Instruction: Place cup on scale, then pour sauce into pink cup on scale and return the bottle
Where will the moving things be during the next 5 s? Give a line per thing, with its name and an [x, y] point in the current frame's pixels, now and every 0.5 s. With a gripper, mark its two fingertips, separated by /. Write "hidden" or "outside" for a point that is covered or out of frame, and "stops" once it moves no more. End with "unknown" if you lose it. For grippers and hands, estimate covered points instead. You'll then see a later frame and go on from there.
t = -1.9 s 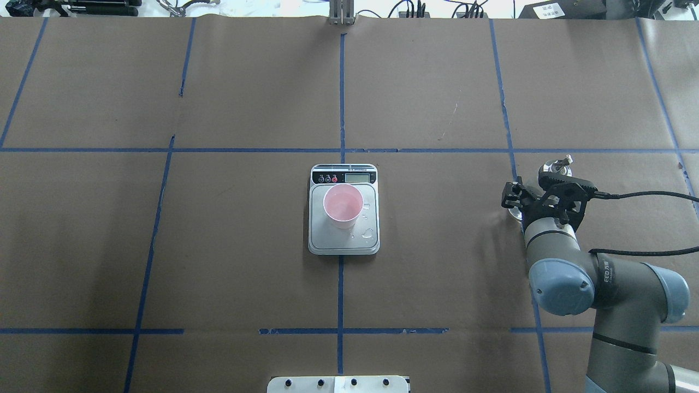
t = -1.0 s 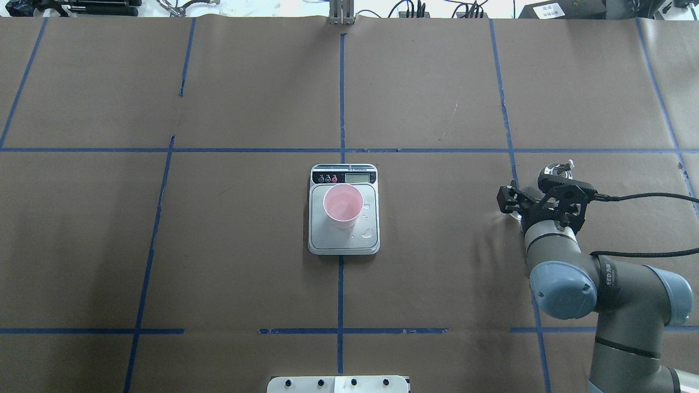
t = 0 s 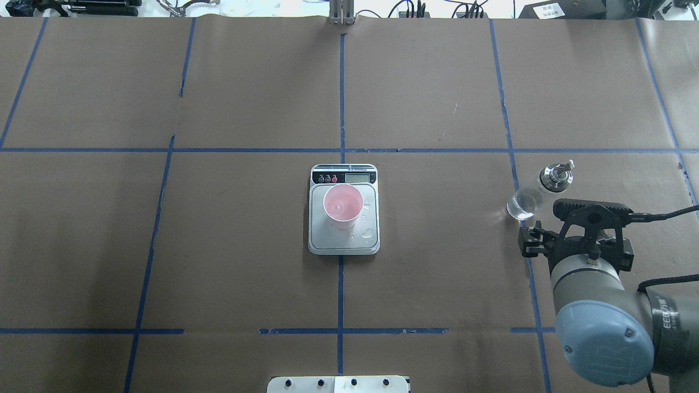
robot's right gripper: [537, 226]/[593, 232] [540, 205]/[604, 207] [586, 156]/[655, 146] [658, 107]/outside outside outside outside outside outside stops

